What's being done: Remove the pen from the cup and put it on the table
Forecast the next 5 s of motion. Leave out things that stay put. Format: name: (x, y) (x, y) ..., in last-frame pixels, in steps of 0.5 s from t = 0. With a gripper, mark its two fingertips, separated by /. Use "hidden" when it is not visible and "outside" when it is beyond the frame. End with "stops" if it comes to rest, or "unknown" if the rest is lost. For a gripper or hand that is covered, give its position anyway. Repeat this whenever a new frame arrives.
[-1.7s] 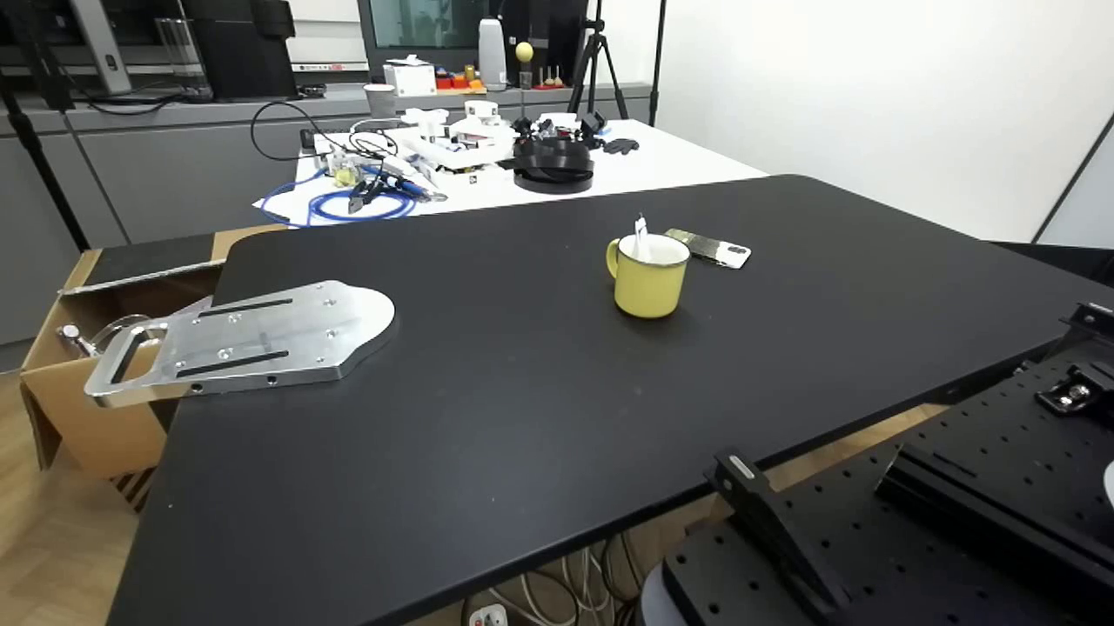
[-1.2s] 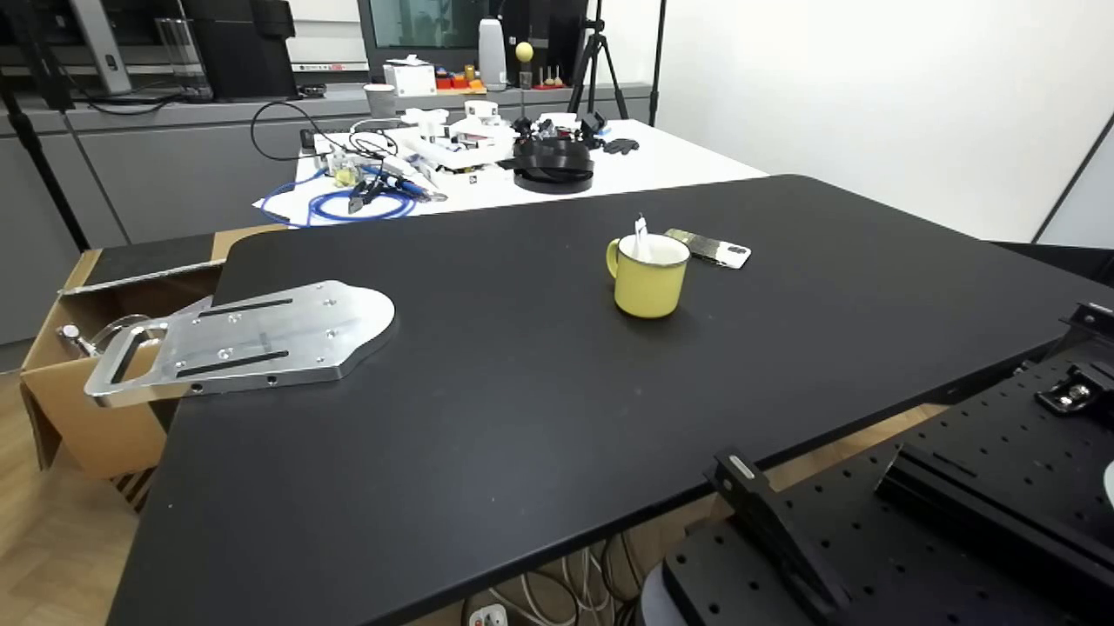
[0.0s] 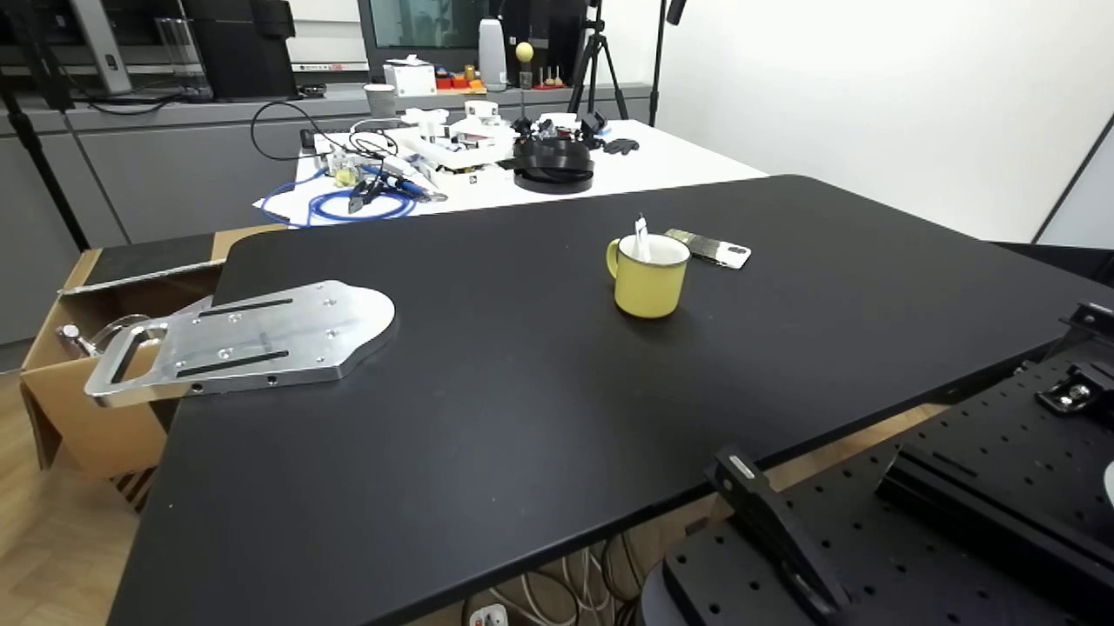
gripper: (667, 20)/(594, 3) (620, 80)/(553, 64) (625, 135)/(560, 119) (672, 167)/(608, 158) (683, 186)/(622, 176) (676, 206)/(618, 196) (664, 206)/(606, 194) (658, 215)/(602, 203) (650, 226)/(605, 218) (635, 230)/(618, 227) (630, 231)/(629, 230)

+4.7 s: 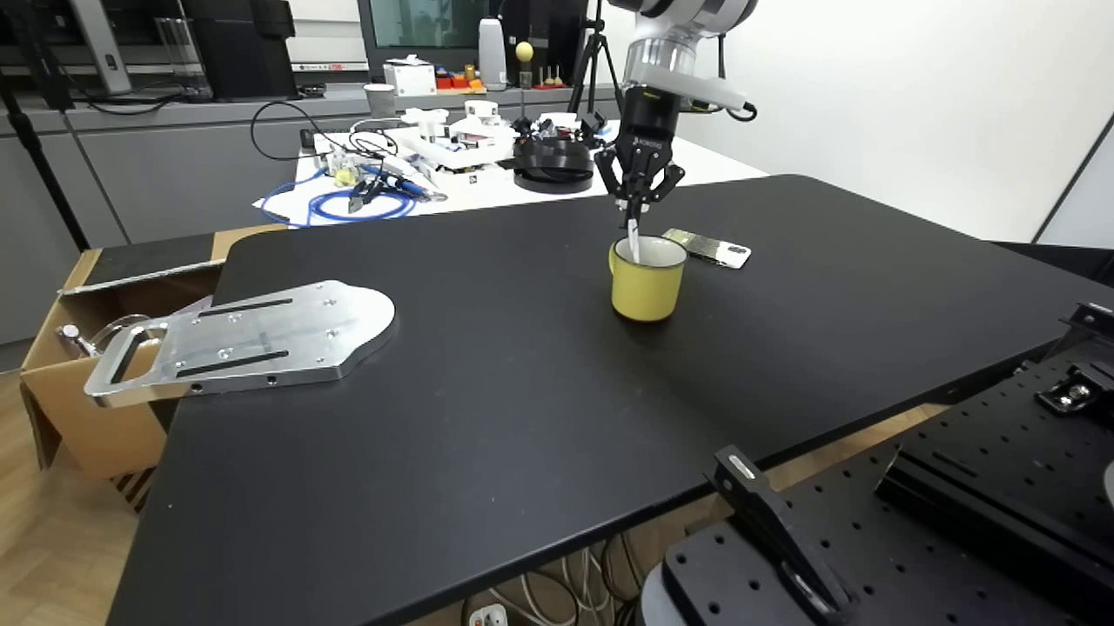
white and black pen: (637, 264) (648, 266) (649, 266) (649, 266) (649, 266) (649, 266) (652, 266) (659, 256) (672, 224) (685, 193) (724, 209)
gripper: (630, 230)/(625, 229) (636, 233)/(625, 231) (653, 232)/(613, 225) (686, 221)/(627, 212) (692, 223)/(631, 215) (683, 231)/(632, 225) (668, 237)/(648, 235) (664, 236)/(653, 235) (656, 185)/(645, 183) (680, 148)/(669, 146) (751, 178)/(740, 177)

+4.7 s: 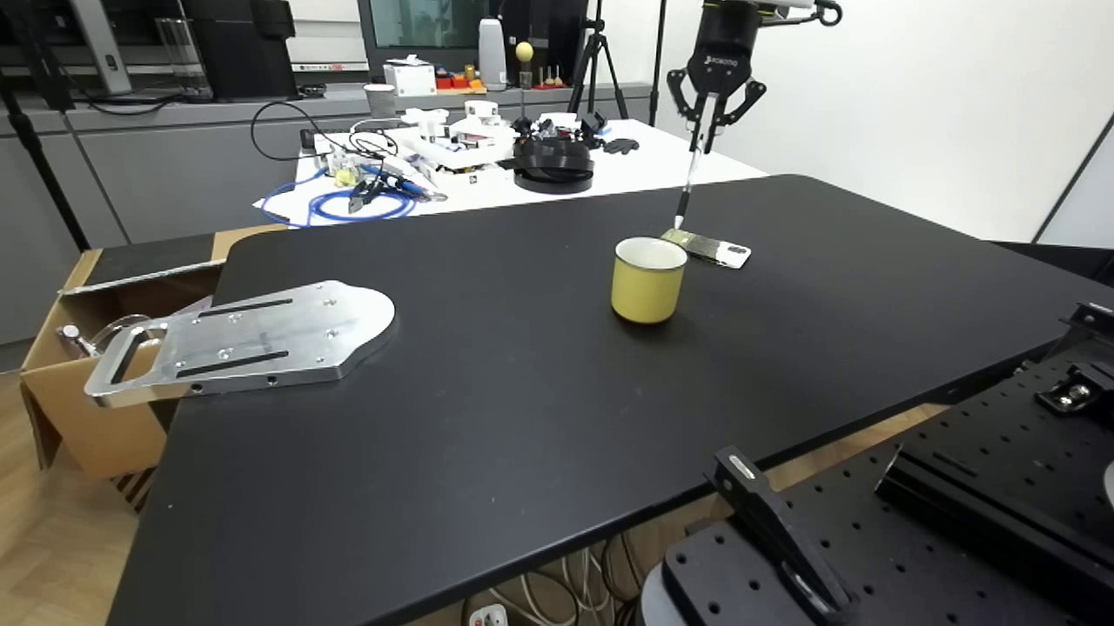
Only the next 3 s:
white and black pen: (689, 183) (741, 222) (792, 261) (816, 283) (820, 290) stops
gripper: (703, 154)/(692, 152) (772, 194)/(761, 192) (811, 239)/(800, 239) (827, 262)/(816, 261) (828, 270)/(812, 269) (827, 237)/(780, 233) (823, 189)/(762, 183)

